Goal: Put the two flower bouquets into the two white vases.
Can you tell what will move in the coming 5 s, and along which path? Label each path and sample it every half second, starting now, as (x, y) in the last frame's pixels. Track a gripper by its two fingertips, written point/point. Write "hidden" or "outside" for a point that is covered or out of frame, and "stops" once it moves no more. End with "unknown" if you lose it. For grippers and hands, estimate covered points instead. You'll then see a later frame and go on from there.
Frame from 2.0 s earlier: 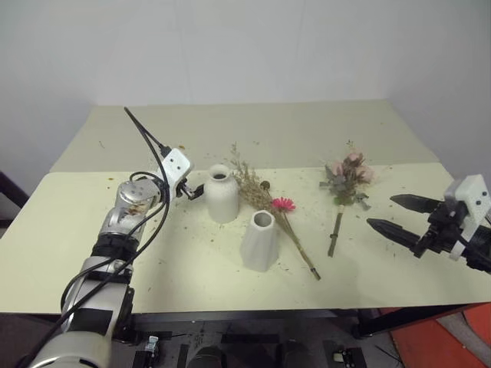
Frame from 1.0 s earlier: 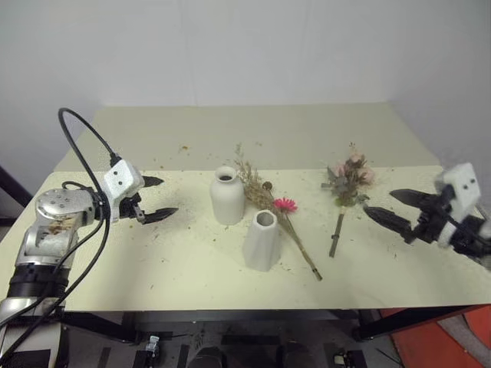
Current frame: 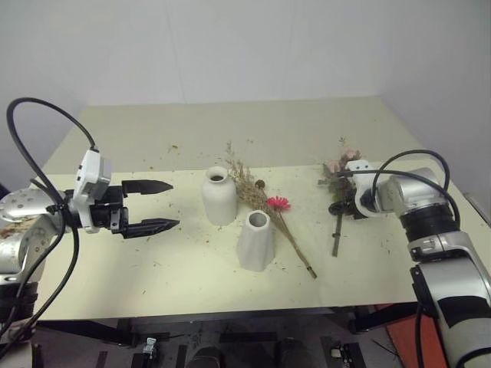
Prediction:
pink rose bouquet: (344, 186) (353, 133) (299, 46) (228, 36) (201, 46) (197, 51) (191, 64) (184, 82) (175, 108) (182, 122) (181, 123)
left gripper: (173, 187)/(180, 222) (169, 174)/(176, 208) (164, 167)/(173, 197) (150, 171)/(163, 200) (148, 173)/(162, 202) (148, 173)/(162, 203) (148, 173)/(162, 203) (148, 173)/(162, 203) (150, 173)/(164, 203) (162, 173)/(174, 202) (182, 181)/(186, 212)
right gripper: (340, 204)/(329, 209) (350, 159)/(343, 163) (290, 72)/(283, 72) (221, 71)/(214, 72) (196, 83)/(187, 83) (195, 92)/(187, 93) (193, 111)/(185, 113) (195, 128)/(185, 134) (205, 132)/(186, 153) (250, 147)/(234, 171) (296, 168)/(278, 189)

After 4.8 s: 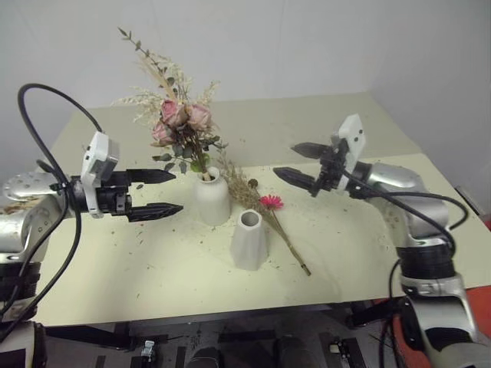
dried grass bouquet with magenta flowers: (259, 202) (259, 202) (264, 196) (279, 171) (309, 89) (289, 62) (252, 85) (240, 97) (239, 114) (241, 139) (255, 152)
left gripper: (176, 177)/(184, 207) (190, 186)/(189, 219) (187, 188)/(187, 221) (181, 186)/(179, 220) (164, 174)/(159, 213) (159, 174)/(154, 213) (160, 174)/(157, 213) (161, 174)/(157, 213) (162, 174)/(158, 212) (163, 175)/(160, 213) (165, 177)/(162, 213)
right gripper: (291, 147)/(272, 169) (304, 199)/(286, 218) (303, 208)/(292, 220) (308, 204)/(302, 209) (311, 143)/(305, 146) (276, 126)/(269, 128) (245, 160)/(239, 163) (240, 174)/(233, 178) (246, 184)/(236, 190) (270, 188)/(258, 204) (324, 195)/(309, 215)

